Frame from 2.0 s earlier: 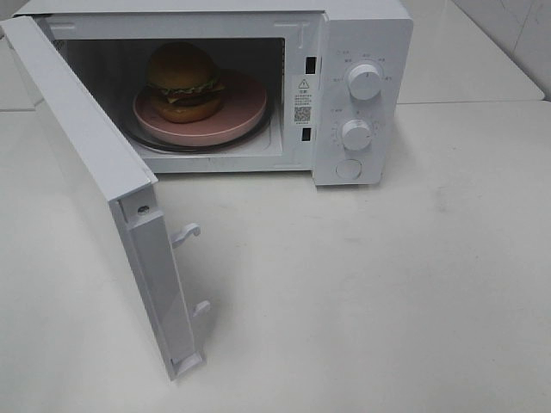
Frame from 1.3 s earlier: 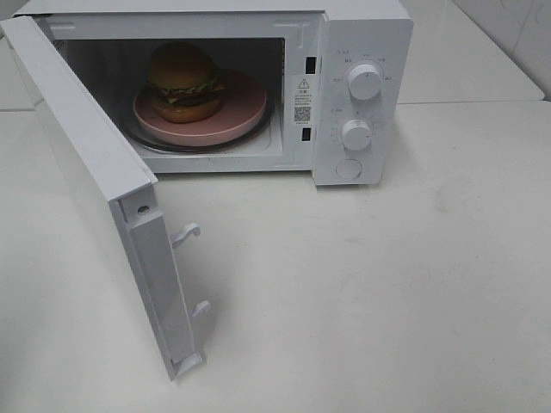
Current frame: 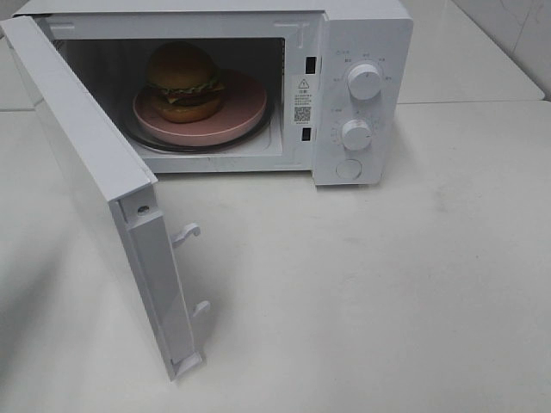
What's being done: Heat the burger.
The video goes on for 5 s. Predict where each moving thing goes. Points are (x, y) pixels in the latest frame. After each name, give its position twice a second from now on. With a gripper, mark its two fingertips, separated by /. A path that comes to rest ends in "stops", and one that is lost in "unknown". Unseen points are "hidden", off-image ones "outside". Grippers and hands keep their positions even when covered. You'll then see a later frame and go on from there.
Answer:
white microwave door: (93, 179) (93, 179) (129, 161) (161, 137) (173, 115) (177, 106) stops
left gripper: outside (0, 143)/(36, 150) (35, 136)/(98, 140) (87, 115)/(152, 116) (134, 93)/(195, 90) (174, 85)/(232, 83) (188, 88)/(247, 90) (229, 116)/(290, 132) (184, 191)/(254, 199) (112, 247)/(178, 246) (0, 222)/(23, 219)

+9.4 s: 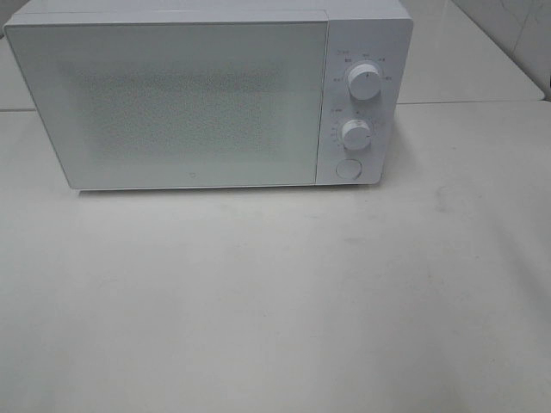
right gripper: outside outside outside (400, 160)/(463, 166) (371, 150)/(432, 155) (341, 140)/(400, 143) (325, 132)/(382, 134) (333, 129)/(377, 132) (341, 129)/(370, 133) (342, 127)/(370, 136) (345, 124)/(366, 141)

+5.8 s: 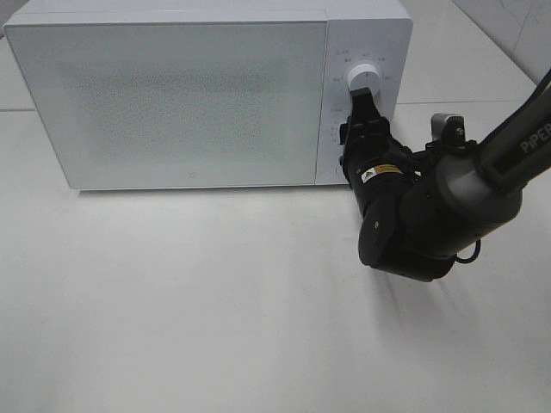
right gripper: (353, 120)/(358, 149) (358, 120)/(353, 148) (362, 121)/(349, 147) (362, 121)/(349, 147) (355, 116)/(343, 158) (350, 103)/(348, 164) (336, 111)/(351, 149) (316, 135)/(347, 124) (364, 175)/(404, 148) outside outside

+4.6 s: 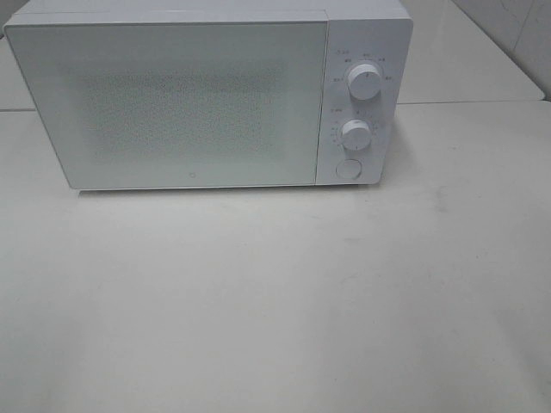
right gripper: outside outside outside outside outside outside outside outside (457, 97)/(462, 94) (405, 128)/(412, 127) (374, 163)/(379, 163)

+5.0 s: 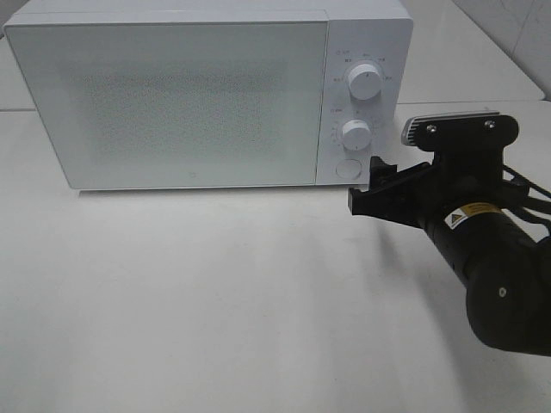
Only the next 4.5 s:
white microwave door: (177, 103) (177, 103) (177, 103) (177, 103) (177, 103) (177, 103) (177, 103) (177, 103) (177, 103) (167, 128)
right gripper: (374, 163)/(379, 163) (363, 171)/(368, 171) (362, 175)/(366, 177) (361, 179)/(364, 183) (359, 181)/(359, 187) (347, 177)/(348, 182) (348, 169)/(348, 174) stops

